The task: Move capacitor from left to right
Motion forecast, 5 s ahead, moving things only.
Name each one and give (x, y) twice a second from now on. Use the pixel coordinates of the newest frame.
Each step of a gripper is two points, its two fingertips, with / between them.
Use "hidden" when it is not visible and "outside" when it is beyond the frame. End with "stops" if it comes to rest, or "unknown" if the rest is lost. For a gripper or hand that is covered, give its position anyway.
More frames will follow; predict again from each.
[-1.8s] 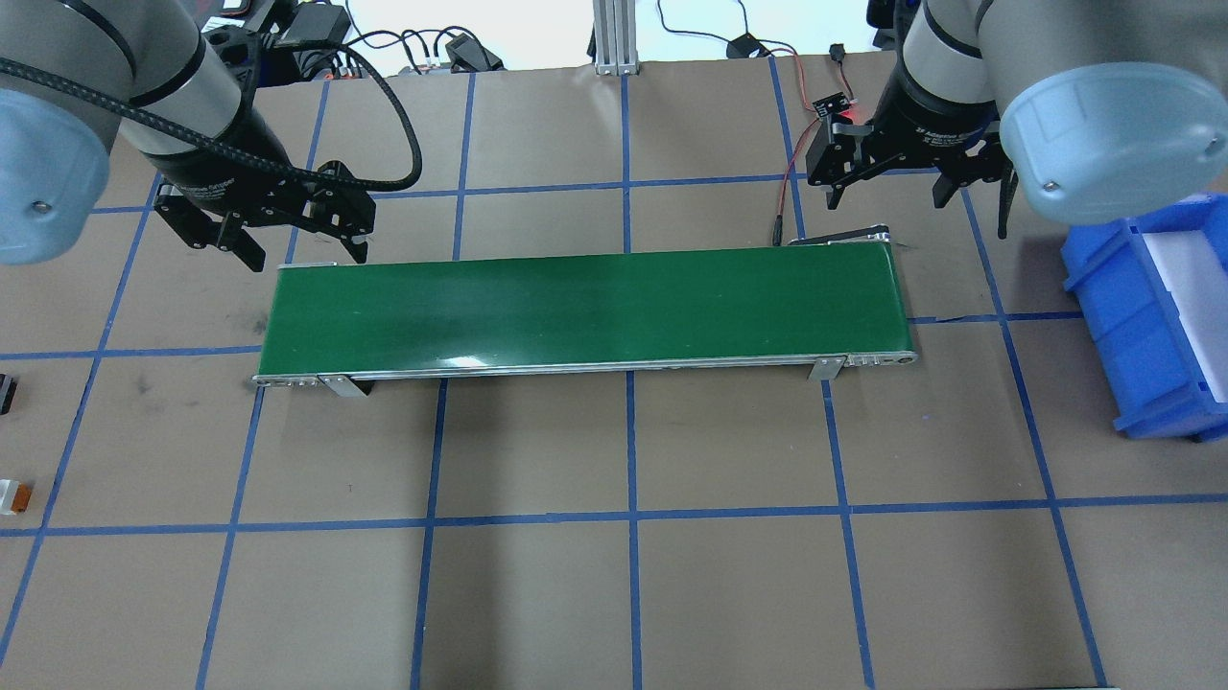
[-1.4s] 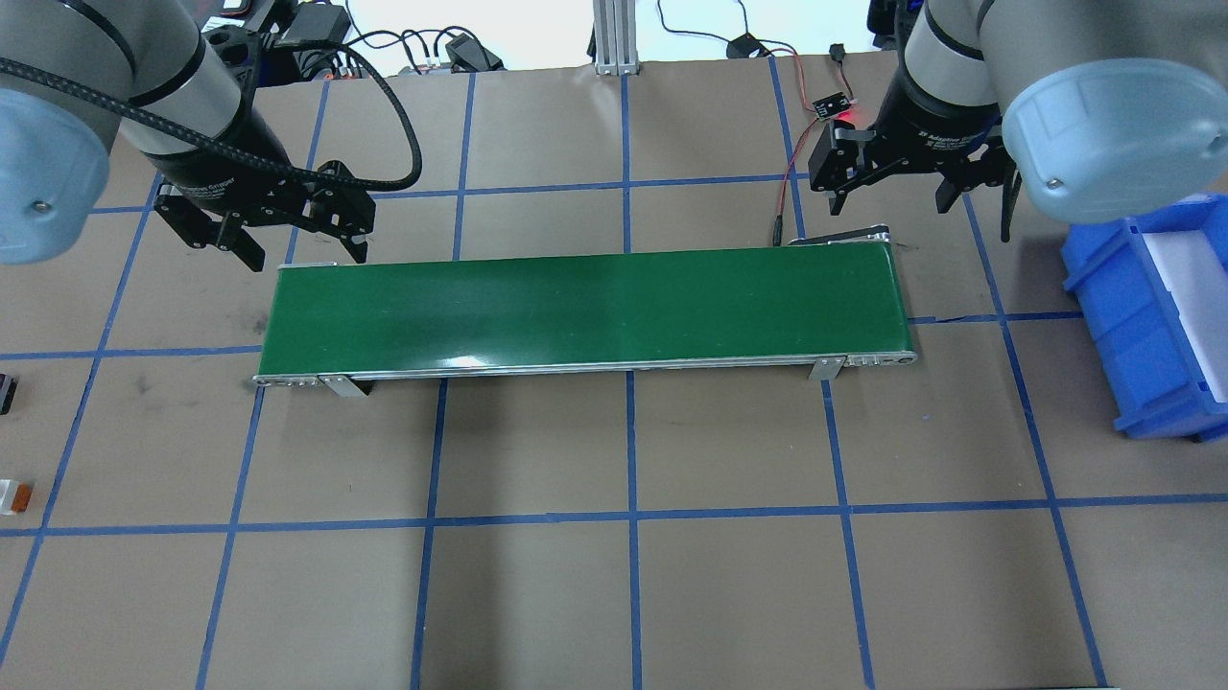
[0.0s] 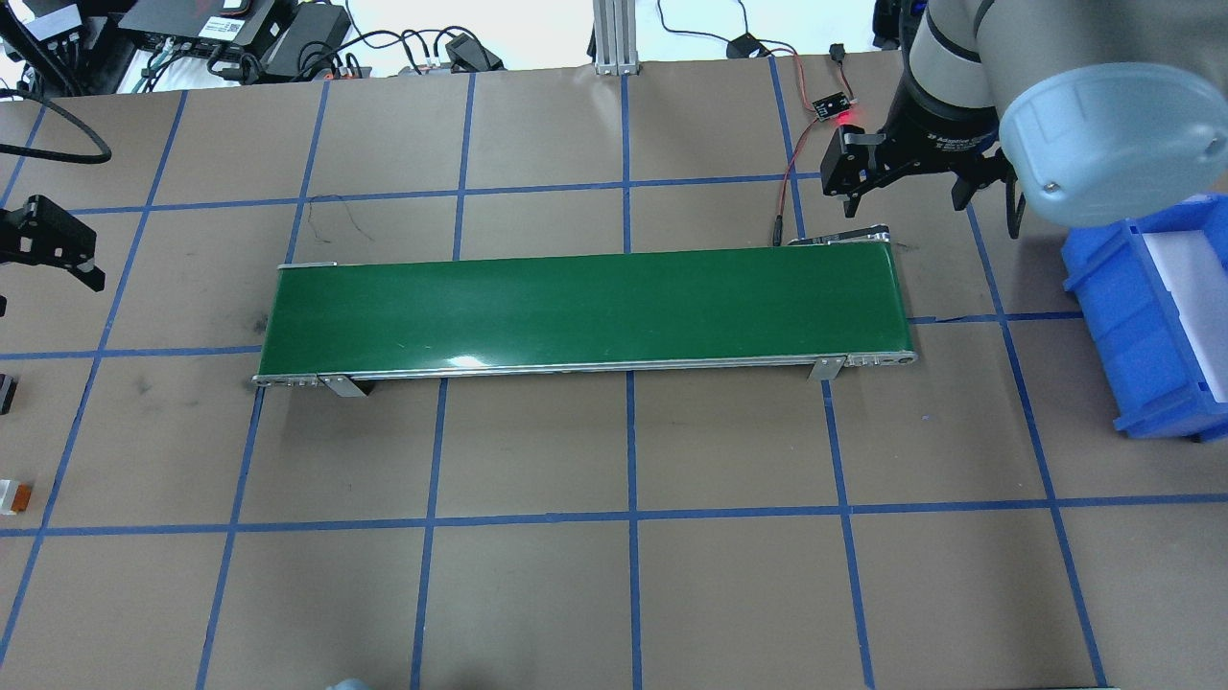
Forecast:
robot's left gripper: (8, 309)/(99, 284) outside/(37, 335) outside/(24, 374) outside outside outside outside/(18, 388) outside/(25, 383) outside/(23, 393) outside/(26, 395) outside/(26, 394)
robot's right gripper: (853, 208)/(953, 202) (837, 208)/(935, 205) (825, 209)/(922, 208) stops

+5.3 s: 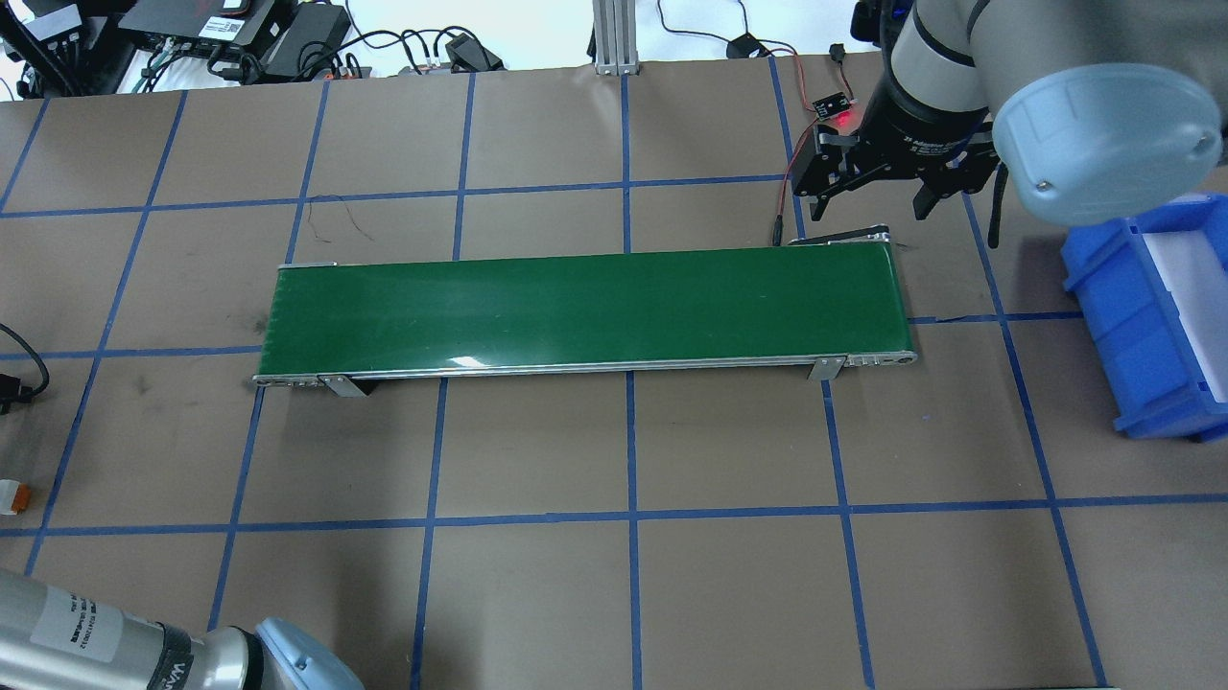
dark cylindrical capacitor: (4, 393) (4, 393) (4, 393) hidden hidden hidden (192, 289) (290, 282) (349, 282) (365, 284) (370, 289)
robot's left gripper: outside/(26, 395) outside/(20, 394) outside/(5, 395) outside/(9, 397) outside outside/(17, 348) (153, 297)/(181, 291) (286, 283)/(313, 279) (343, 281)/(368, 278) (358, 284)/(383, 281) (363, 288)/(387, 285)

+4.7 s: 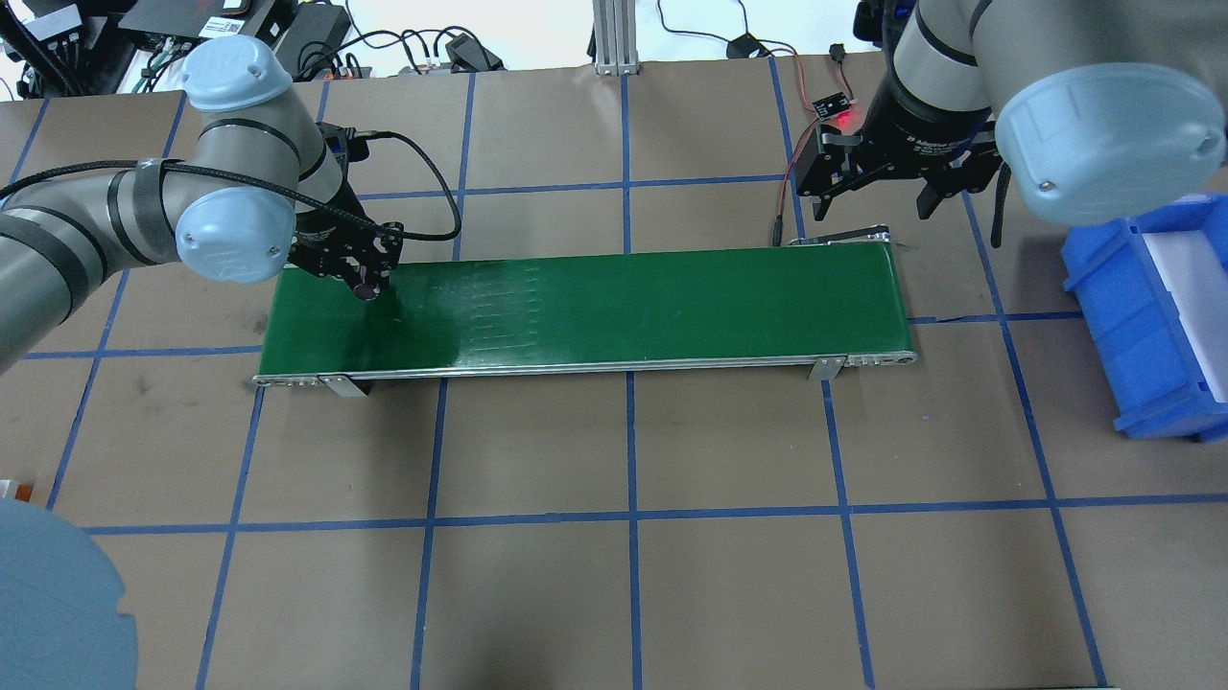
dark cylindrical capacitor: (366, 286) (372, 292) (371, 310) (395, 309) (426, 302) (455, 295) (476, 294) (508, 293) (536, 292) (563, 290) (591, 289)
robot's left gripper: (360, 286)/(384, 283) (365, 290)/(389, 288) (360, 323)/(400, 319) (299, 288)/(377, 279) (234, 183)/(324, 173) (183, 150)/(284, 143) (194, 144)/(295, 133) (229, 145)/(324, 128) (209, 147)/(307, 133) (194, 169)/(296, 158) (200, 175)/(301, 163)
robot's right gripper: (821, 211)/(917, 211) (821, 211)/(917, 211) (821, 211)/(917, 211) (821, 211)/(917, 211) (821, 211)/(917, 211) (821, 216)/(916, 213) (817, 228)/(908, 224) (825, 251)/(909, 251) (828, 260)/(910, 261) (803, 250)/(877, 254) (778, 242)/(848, 253)

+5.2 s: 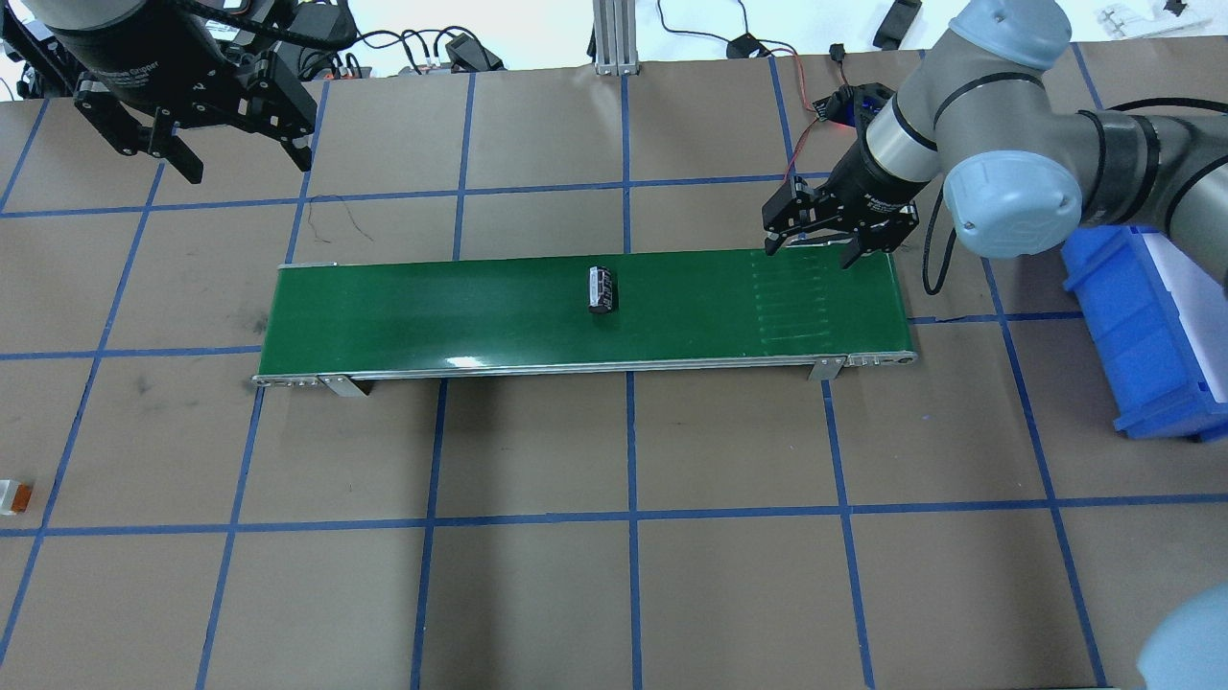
dark cylindrical capacitor: (602, 289) (630, 287) (657, 286) (686, 285) (711, 284) (738, 283) (767, 282) (797, 282) (805, 283) (846, 258) (966, 226)
robot's right gripper: (771, 248)/(839, 261) (766, 261)/(833, 275) (768, 268)/(834, 282) (768, 269)/(835, 283) (768, 269)/(834, 282) (766, 262)/(831, 275) (765, 262)/(829, 275) (768, 272)/(829, 283) (788, 295)/(816, 299) (821, 273)/(847, 275) (944, 225)/(974, 223)

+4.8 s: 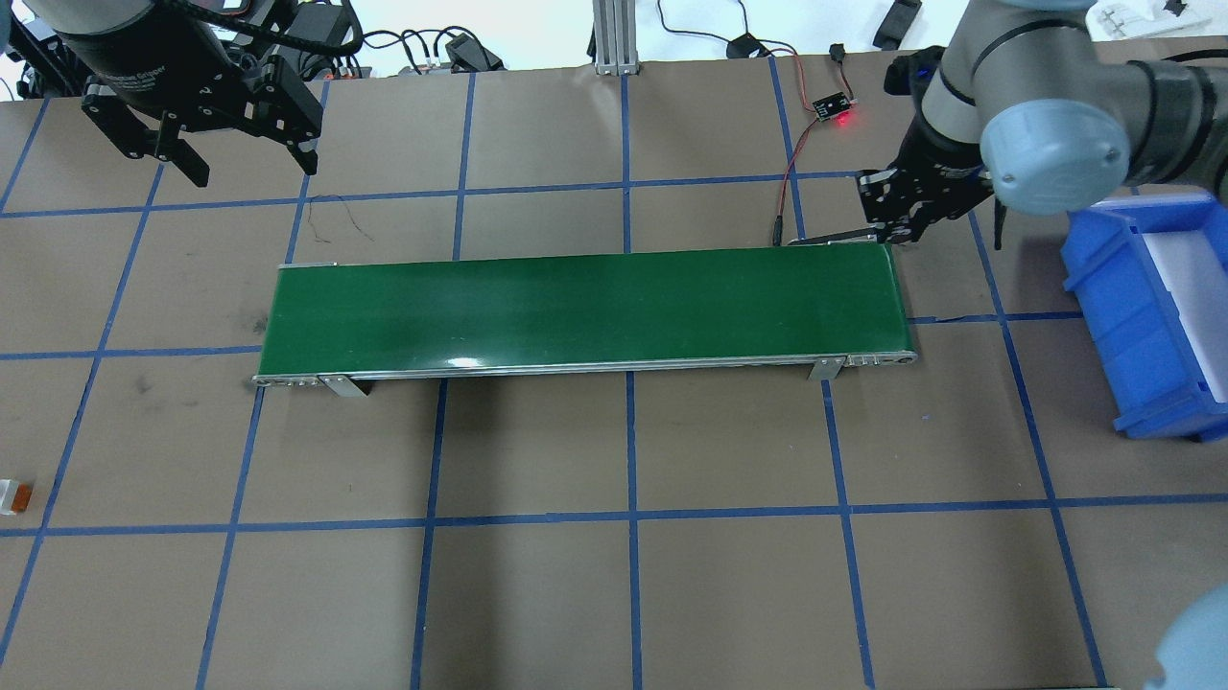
dark cylindrical capacitor: (894, 224) (1081, 228) hidden (1226, 286) (1198, 296) (1190, 302) (1186, 296) stops
robot's right gripper: (877, 238)/(905, 237) (1067, 228)/(1100, 223) outside outside (1190, 310)/(1217, 305) (1174, 320)/(1199, 316) (1179, 290)/(1209, 287) (1200, 255)/outside outside (1216, 197)/outside (1074, 175)/(1178, 166)

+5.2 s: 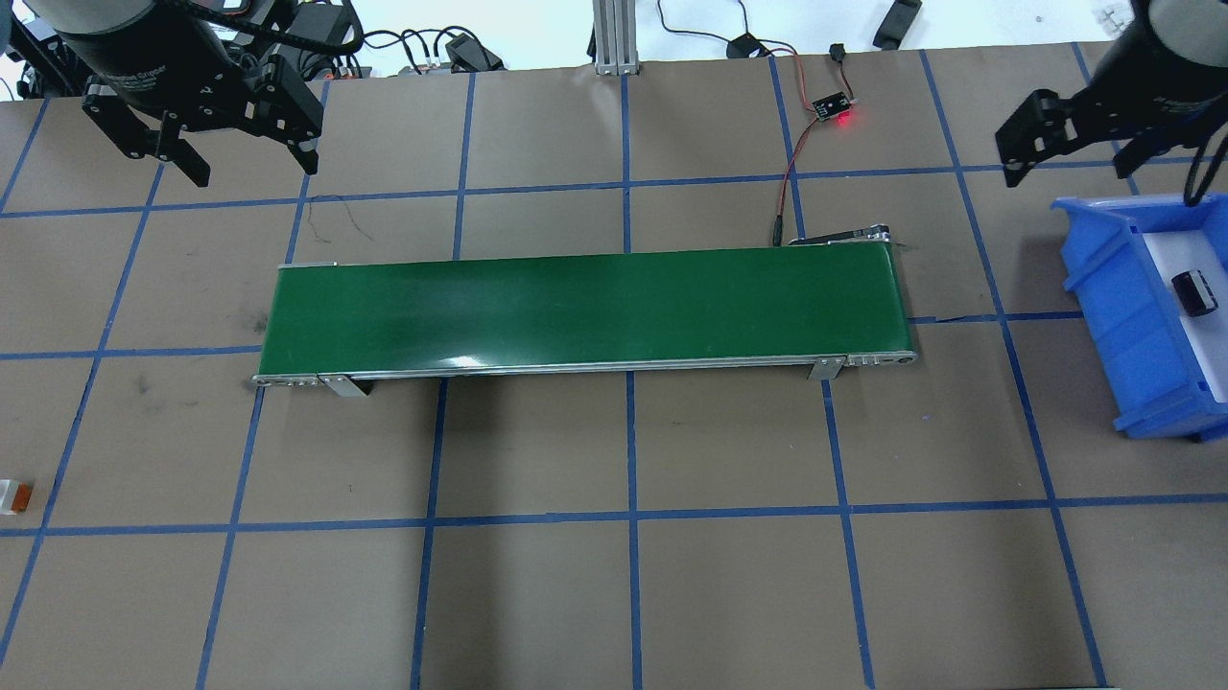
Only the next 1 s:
robot's right gripper: (1014, 177)/(1117, 169) (889, 192)/(990, 188) (829, 209)/(929, 206)

